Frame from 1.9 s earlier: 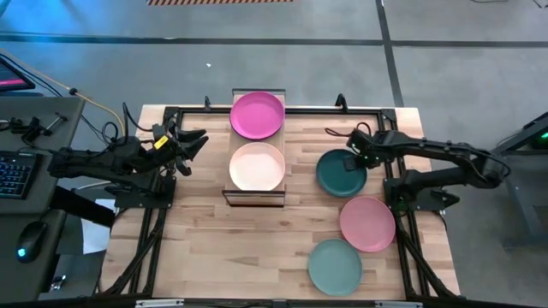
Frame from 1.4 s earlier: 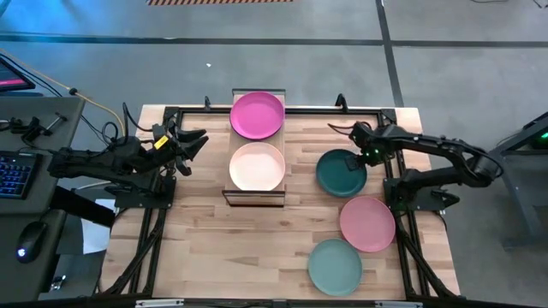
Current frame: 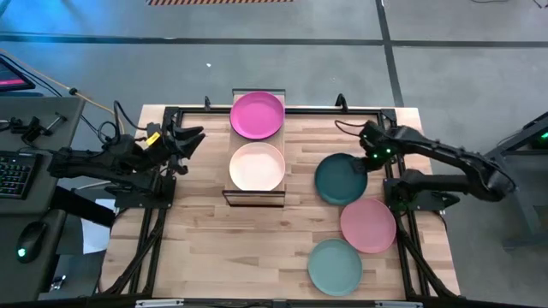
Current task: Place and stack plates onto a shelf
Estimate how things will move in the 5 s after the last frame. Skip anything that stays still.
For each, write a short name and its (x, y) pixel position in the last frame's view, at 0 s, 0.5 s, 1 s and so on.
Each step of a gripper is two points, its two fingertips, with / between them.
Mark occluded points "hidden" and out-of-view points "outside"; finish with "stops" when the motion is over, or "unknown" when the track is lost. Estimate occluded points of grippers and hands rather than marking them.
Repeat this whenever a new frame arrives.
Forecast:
dark teal plate: (341, 179) (337, 164) (326, 138) (297, 115) (277, 109) (261, 105) (257, 111) (254, 115) stops
robot's right gripper: (361, 172)/(361, 172) (359, 162)/(359, 162) (352, 138)/(352, 138) (319, 109)/(319, 109) (285, 107)/(285, 107) (284, 107)/(284, 107) (278, 106)/(282, 106) (281, 113)/(287, 110) (319, 141)/(324, 137) (324, 141)/(327, 136) (318, 159)/(321, 154)

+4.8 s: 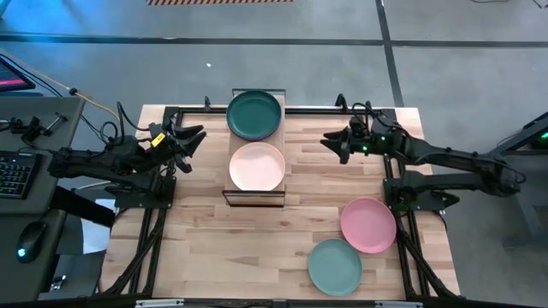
pink plate: (368, 225) (368, 225) (368, 225) (369, 225) (369, 225) (358, 213) (343, 199) (329, 184) (324, 178) stops
robot's right gripper: (321, 141)/(323, 136) (347, 211)/(350, 205) (388, 243)/(395, 238) (384, 249)/(392, 244) (376, 246)/(384, 240) (358, 226)/(366, 222) (341, 205)/(348, 202) (321, 182)/(328, 180) (350, 172)/(358, 169) (343, 176)/(350, 175) (340, 175)/(345, 175)

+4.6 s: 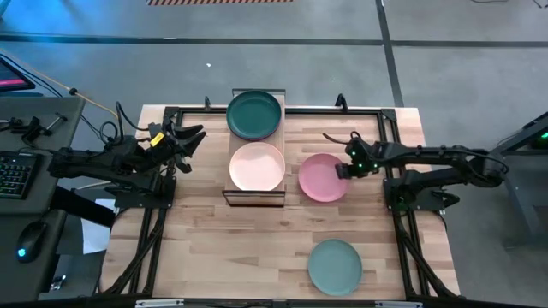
pink plate: (324, 178) (325, 178) (333, 173) (331, 161) (299, 137) (266, 114) (251, 108) (252, 112) stops
robot's right gripper: (340, 176)/(347, 175) (342, 175)/(344, 175) (354, 167)/(354, 167) (352, 154)/(352, 154) (319, 120)/(319, 120) (280, 97)/(280, 97) (274, 102)/(274, 102) (272, 104)/(277, 103) (278, 107)/(286, 103) (284, 119)/(291, 113) (309, 135)/(313, 129)

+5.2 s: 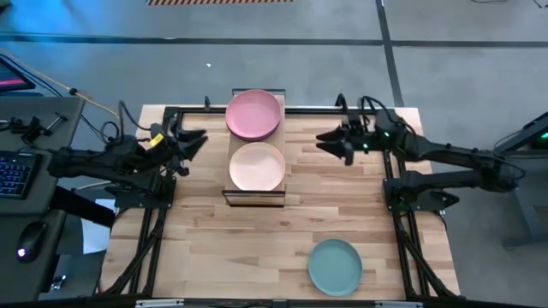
light teal plate: (335, 267) (335, 267) (335, 267) (335, 267) (335, 267) (335, 267) (334, 268) (311, 222) (266, 157) (262, 160) (258, 164)
robot's left gripper: (207, 132)/(208, 137) (223, 153)/(222, 160) (220, 152)/(219, 158) (220, 148)/(219, 155) (220, 149)/(220, 155) (221, 151)/(221, 157) (220, 150)/(220, 156) (212, 140)/(212, 146) stops
robot's right gripper: (316, 144)/(316, 137) (318, 152)/(317, 144) (317, 155)/(316, 149) (350, 236)/(354, 229) (352, 251)/(358, 243) (350, 252)/(355, 246) (349, 249)/(350, 249) (329, 212)/(329, 212) (291, 149)/(291, 149) (279, 155)/(279, 155) (279, 155)/(279, 155)

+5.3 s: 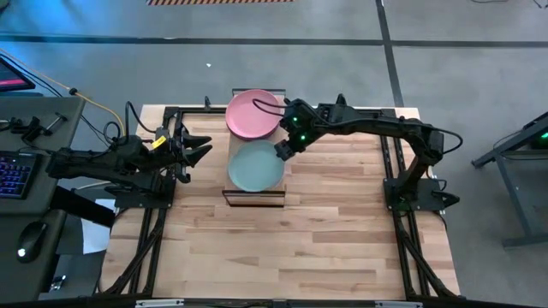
robot's left gripper: (212, 139)/(212, 145) (212, 139)/(212, 145) (212, 138)/(212, 144) (211, 137)/(212, 143) (211, 137)/(212, 143) (211, 137)/(212, 142) (212, 137)/(212, 143) (213, 139)/(214, 144) (225, 150)/(226, 155) (242, 164)/(242, 165) (243, 164)/(243, 164)
robot's right gripper: (278, 156)/(280, 154) (283, 152)/(287, 147) (289, 165)/(291, 158) (271, 183)/(271, 182) (272, 186)/(272, 186) (289, 155)/(289, 155) (303, 162)/(303, 162) stops

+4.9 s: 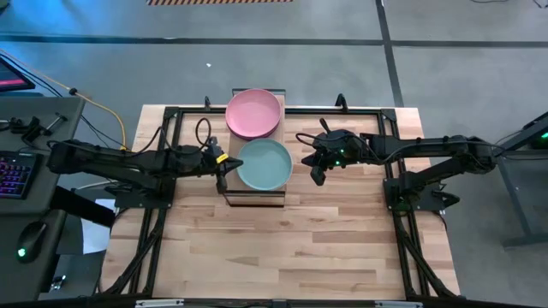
robot's left gripper: (243, 163)/(243, 163) (244, 165)/(244, 165) (246, 160)/(246, 160) (217, 140)/(217, 140) (210, 138)/(210, 138) stops
robot's right gripper: (302, 162)/(302, 162) (302, 162)/(302, 162) (302, 161)/(302, 161) (293, 164)/(293, 164) (290, 159)/(290, 159) (300, 164)/(300, 164) (296, 164)/(296, 164) (288, 166)/(288, 166) (290, 165)/(290, 165) (303, 152)/(303, 152) (313, 147)/(313, 147)

